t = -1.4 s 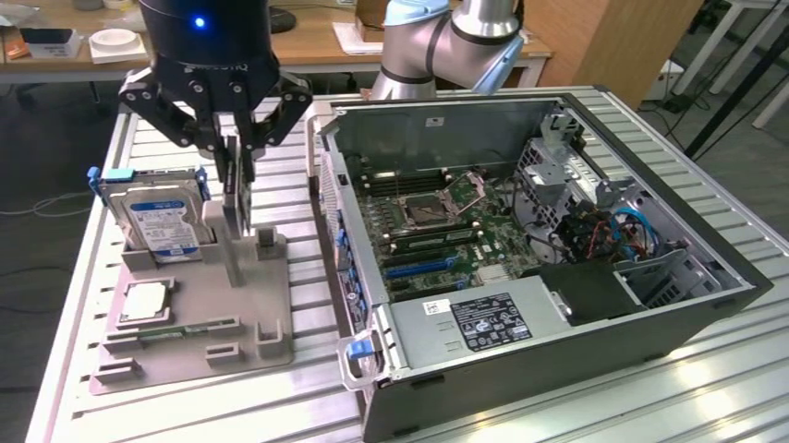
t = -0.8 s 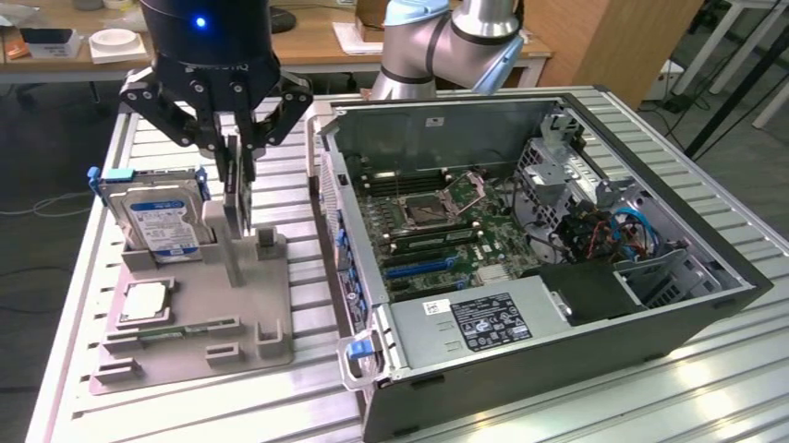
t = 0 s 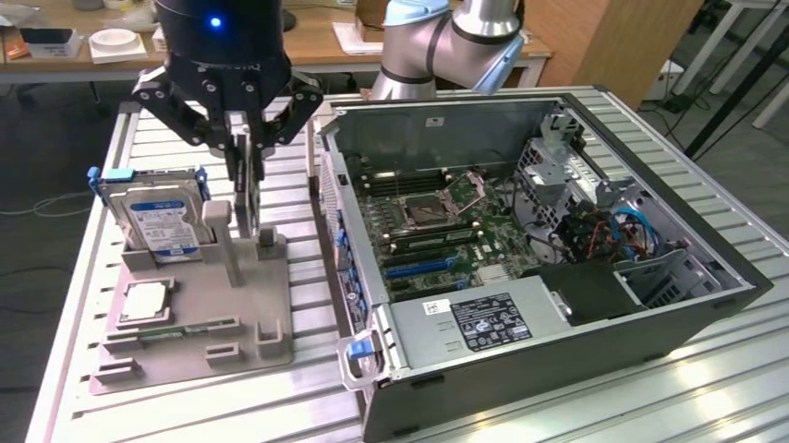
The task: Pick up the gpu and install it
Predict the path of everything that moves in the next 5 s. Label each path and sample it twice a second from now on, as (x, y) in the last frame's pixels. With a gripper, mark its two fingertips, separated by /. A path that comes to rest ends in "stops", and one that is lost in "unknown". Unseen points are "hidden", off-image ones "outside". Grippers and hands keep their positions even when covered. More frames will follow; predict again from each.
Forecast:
graphics card: (247, 178) (263, 176) (280, 174) (296, 171) (308, 170) (315, 169) (317, 169) (319, 168) (322, 168) stops
gripper: (258, 174)/(239, 174) (274, 172)/(256, 173) (290, 171)/(271, 171) (305, 169)/(287, 170) (317, 168)/(299, 168) (323, 168)/(306, 168) (323, 168)/(306, 168) (325, 167)/(308, 168) (329, 167)/(311, 168) (330, 167)/(313, 168) (335, 166)/(318, 167)

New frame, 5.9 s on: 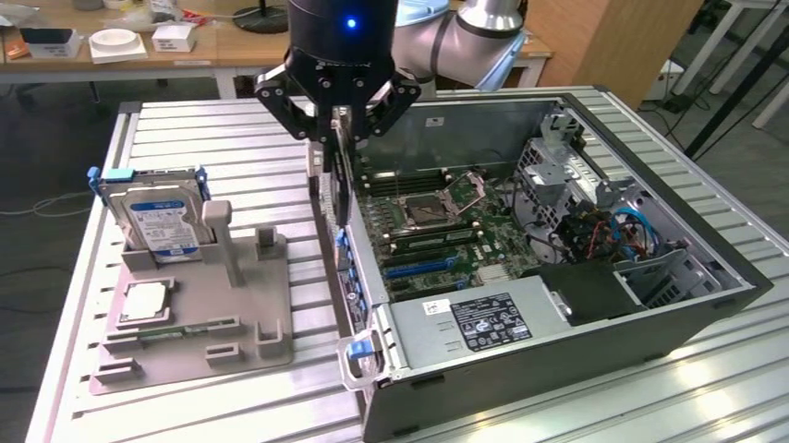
graphics card: (339, 166) (347, 165) (356, 164) (366, 164) (373, 163) (380, 163) (387, 162) (394, 161) (401, 160) (408, 158) (414, 158)
gripper: (347, 166)/(330, 166) (354, 165)/(337, 166) (362, 164)/(345, 165) (370, 164)/(354, 165) (377, 163)/(361, 164) (384, 162)/(368, 164) (390, 162)/(375, 163) (397, 161)/(381, 163) (404, 161)/(388, 162) (410, 160)/(395, 162) (416, 160)/(401, 162)

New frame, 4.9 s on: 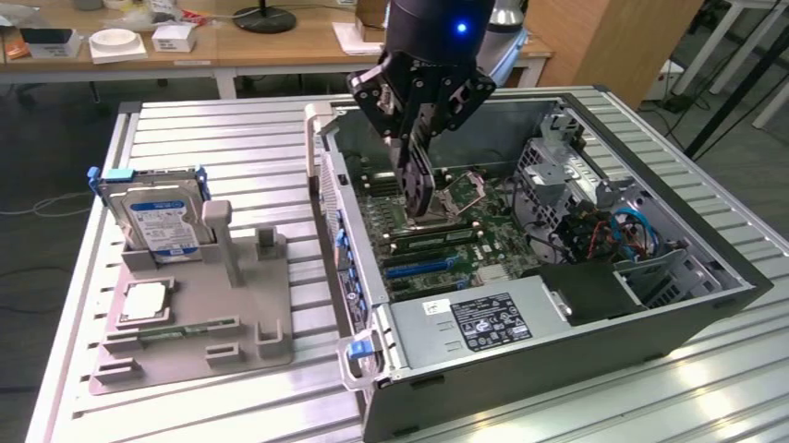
graphics card: (413, 158) (418, 157) (423, 156) (427, 156) (432, 155) (436, 154) (440, 153) (443, 152) stops
gripper: (415, 160)/(400, 162) (420, 160)/(406, 162) (426, 160)/(411, 161) (431, 159)/(416, 161) (436, 159)/(421, 161) (441, 159)/(426, 161) (445, 159)/(431, 161) (449, 158)/(436, 161) stops

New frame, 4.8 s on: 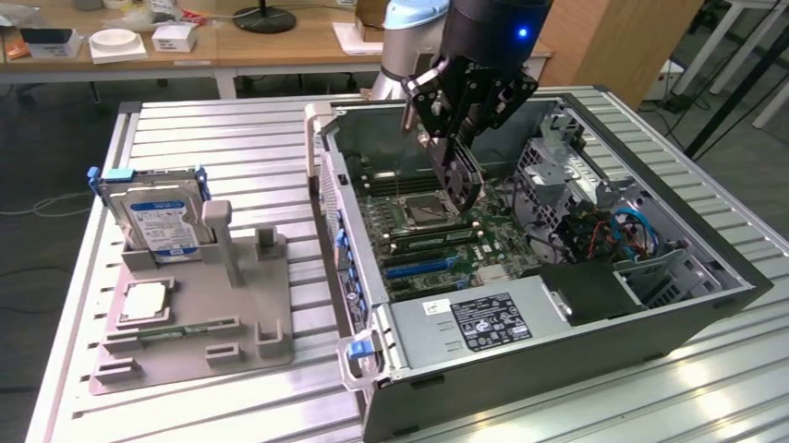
graphics card: (449, 151) (449, 151) (451, 151) (454, 150) (459, 149) (464, 148) (470, 146) stops
gripper: (455, 158)/(442, 160) (455, 158)/(442, 160) (458, 158)/(444, 160) (465, 157)/(451, 159) (473, 156)/(460, 159) (478, 156)/(465, 158) (481, 155)/(469, 158) stops

